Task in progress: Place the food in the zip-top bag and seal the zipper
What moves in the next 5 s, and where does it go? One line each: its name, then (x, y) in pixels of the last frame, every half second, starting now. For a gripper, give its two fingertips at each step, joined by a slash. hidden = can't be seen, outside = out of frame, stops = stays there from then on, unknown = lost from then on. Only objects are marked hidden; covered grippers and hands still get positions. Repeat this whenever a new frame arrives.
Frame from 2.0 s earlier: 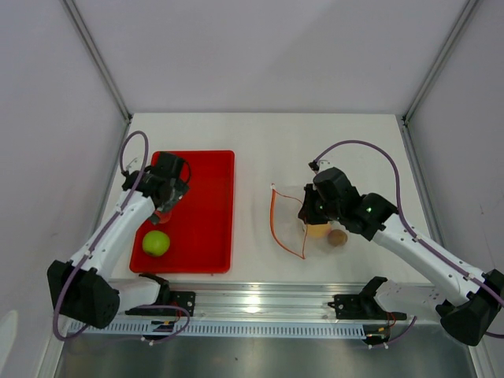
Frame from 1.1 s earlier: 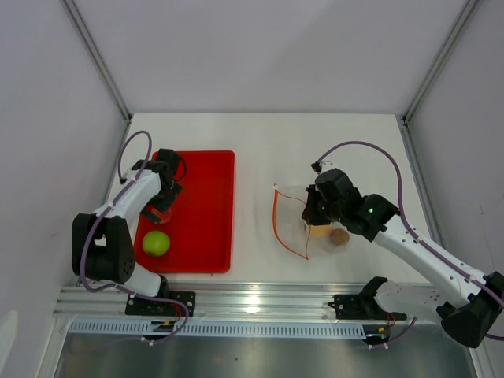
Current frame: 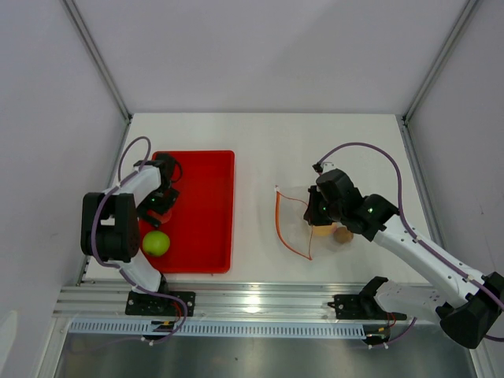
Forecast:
pink peach: (161, 214) (161, 214) (163, 210) (185, 191) (229, 188) (267, 199) (286, 216) (299, 224) (327, 241) stops
robot's left gripper: (156, 228)/(169, 208) (158, 227)/(169, 210) (158, 220)/(167, 206) (179, 198)/(191, 184) (230, 191)/(242, 187) (270, 210)/(279, 211) (282, 222)/(292, 223) (281, 227)/(299, 226) (278, 223)/(297, 223) (253, 204)/(275, 206) (184, 212)/(209, 197)

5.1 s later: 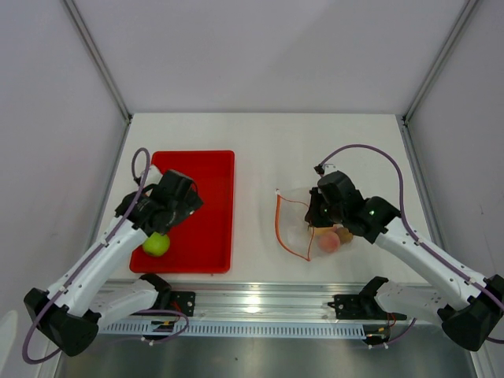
green apple: (156, 243) (156, 243) (156, 243) (156, 243) (156, 243) (156, 243) (156, 243) (160, 235) (172, 216) (208, 201) (251, 212)
robot's left gripper: (172, 222)/(195, 203) (153, 243)/(173, 220) (147, 250)/(164, 227) (147, 251)/(163, 228) (148, 253)/(163, 231) (150, 257)/(165, 235) (152, 257)/(165, 237) (155, 252)/(167, 233) (167, 225)/(181, 208) (207, 200)/(220, 196) (253, 216)/(263, 221)

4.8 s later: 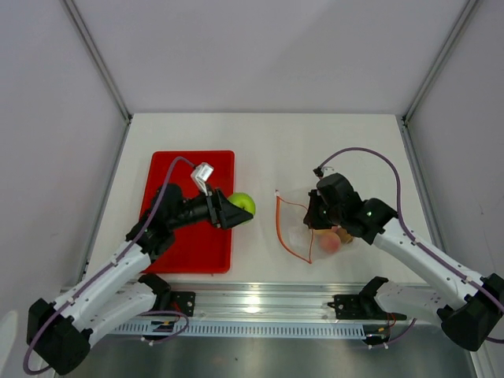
green apple: (241, 207) (273, 222) (286, 223) (300, 236) (308, 238) (310, 237) (310, 237) (313, 240) (306, 249) (295, 260) (293, 264)
clear zip-top bag with orange zipper: (313, 224) (313, 224) (314, 224) (314, 224) (314, 224) (314, 225) (315, 225) (317, 227) (306, 231) (294, 239) (293, 245)
orange fruit with green leaf: (323, 224) (323, 224) (323, 224) (323, 224) (323, 223) (324, 223) (324, 223) (326, 225) (308, 227) (293, 240) (294, 240)
brown kiwi: (344, 235) (344, 235) (344, 235) (344, 235) (345, 235) (346, 235) (346, 235) (348, 236) hidden hidden (307, 260)
yellow-green mango: hidden hidden hidden hidden hidden hidden hidden hidden (305, 206) hidden (291, 220)
robot's left gripper: (242, 209)/(252, 214) (276, 227)/(285, 234) (286, 229)/(298, 233) (281, 229)/(298, 233) (277, 225)/(295, 230) (262, 230)/(280, 233) (271, 236)/(286, 238) (294, 230)/(294, 230) (298, 214)/(298, 214) (289, 229)/(289, 229) (287, 228)/(287, 228)
robot's right gripper: (305, 220)/(305, 220) (304, 220)/(304, 220) (305, 220)/(305, 220) (306, 219)/(306, 219) (307, 219)/(307, 219) (308, 219)/(308, 219) (308, 220)/(308, 220) (311, 221)/(311, 221) (297, 234)/(297, 234) (288, 229)/(288, 229) (299, 218)/(310, 217)

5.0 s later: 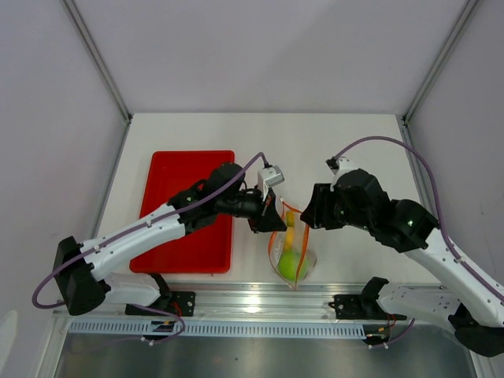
green apple: (293, 265) (297, 265) (295, 265) (296, 265) (296, 262) (313, 258) (318, 243) (319, 243) (316, 245) (318, 237) (313, 234)
clear zip-top bag with orange zipper: (293, 246) (295, 244) (295, 246) (296, 246) (297, 243) (311, 238) (314, 223) (319, 225) (320, 228) (323, 222) (317, 221)
orange fruit with green leaf: (294, 239) (296, 239) (297, 238) (300, 239) (301, 237) (307, 236) (302, 215) (315, 217) (317, 219) (321, 211) (322, 213)
yellow-green mango: (291, 220) (293, 219) (296, 218) (303, 221) (303, 220) (303, 217) (296, 195) (312, 197) (316, 200) (322, 192) (331, 198)
robot's left gripper: (287, 228)/(287, 228) (288, 226)/(288, 226) (290, 225)/(290, 225) (292, 222)/(292, 222) (285, 207)/(298, 223) (287, 208)/(309, 229) (285, 194)/(311, 214) (296, 188)/(327, 203) (298, 204)/(324, 226) (305, 224)/(331, 243) (309, 229)/(309, 229)
robot's right gripper: (301, 216)/(313, 215) (293, 207)/(306, 205) (285, 199)/(296, 198) (289, 197)/(291, 197) (294, 193)/(294, 193) (307, 187)/(307, 187) (319, 179)/(319, 179) (323, 180)/(323, 180) (333, 179)/(333, 179) (339, 174)/(339, 174) (337, 179)/(337, 179)

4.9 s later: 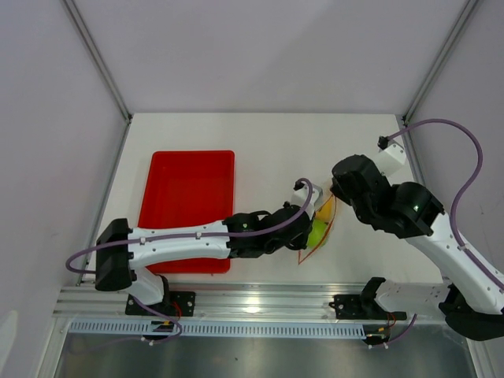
pink peach: hidden hidden hidden (292, 249) (289, 250) (286, 252) (282, 253) (278, 245) (276, 250) (274, 256) (274, 255)
green apple: (315, 233) (299, 242) (288, 247) (283, 249) (278, 251) (274, 253) (270, 254) (266, 245) (263, 248) (260, 253) (260, 253)
clear zip-top bag with orange zipper: (318, 220) (307, 228) (301, 230) (295, 231) (290, 233) (287, 234) (284, 238) (283, 232) (282, 235) (280, 239) (279, 240)
orange fruit with green leaf: (322, 212) (317, 222) (310, 228) (305, 231) (300, 233) (297, 235) (295, 238) (294, 235) (291, 240) (289, 245) (288, 244)
brown kiwi: hidden (316, 240) (309, 245) (305, 249) (301, 252) (299, 254) (295, 256) (294, 249) (293, 255) (292, 262) (291, 258)
yellow-green mango: (331, 197) (334, 211) (330, 218) (324, 221) (320, 223) (317, 227) (316, 234) (318, 229) (317, 236) (316, 242) (313, 240)
robot's left gripper: (311, 228)/(311, 228) (289, 231)/(289, 231) (276, 238)/(276, 238) (269, 240)/(269, 240) (265, 243)/(265, 243) (264, 241)/(264, 241) (262, 238)/(262, 238) (256, 203)/(263, 229) (271, 191)/(283, 221) (274, 201)/(283, 224) (275, 226)/(275, 226)
robot's right gripper: (337, 178)/(338, 178) (313, 185)/(333, 188) (312, 194)/(330, 185) (303, 205)/(312, 191) (301, 196)/(308, 183) (298, 207)/(298, 196) (288, 214)/(288, 214) (288, 209)/(288, 209) (279, 210)/(279, 210) (276, 213)/(276, 213) (277, 214)/(277, 214)

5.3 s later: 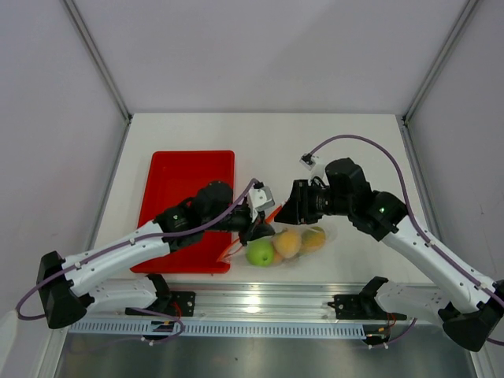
pink peach: (273, 255) (271, 258) (268, 263) stops
green apple: (260, 253) (257, 257) (255, 263) (253, 266) stops
clear zip-top bag with orange zipper: (279, 241) (277, 246) (276, 251) (274, 254) stops
orange fruit with green leaf: (287, 243) (287, 251) (286, 257) stops
brown kiwi: (291, 255) (288, 262) (286, 267) stops
yellow-green mango: (312, 239) (312, 246) (311, 251) stops
robot's left gripper: (275, 232)/(275, 232) (270, 241)/(270, 241) (270, 245)/(270, 245) (269, 216)/(273, 239) (277, 213)/(280, 226) (278, 210)/(283, 228) (282, 218)/(284, 224) (284, 221)/(285, 225) (285, 225)/(285, 225) (284, 228)/(284, 228) (282, 231)/(282, 231)
robot's right gripper: (275, 218)/(281, 217) (284, 226)/(286, 225) (282, 227)/(282, 227) (281, 232)/(281, 232) (277, 238)/(277, 238) (276, 236)/(276, 236) (275, 235)/(275, 235) (275, 234)/(275, 234) (275, 234)/(275, 234) (280, 235)/(280, 235) (282, 234)/(282, 234)

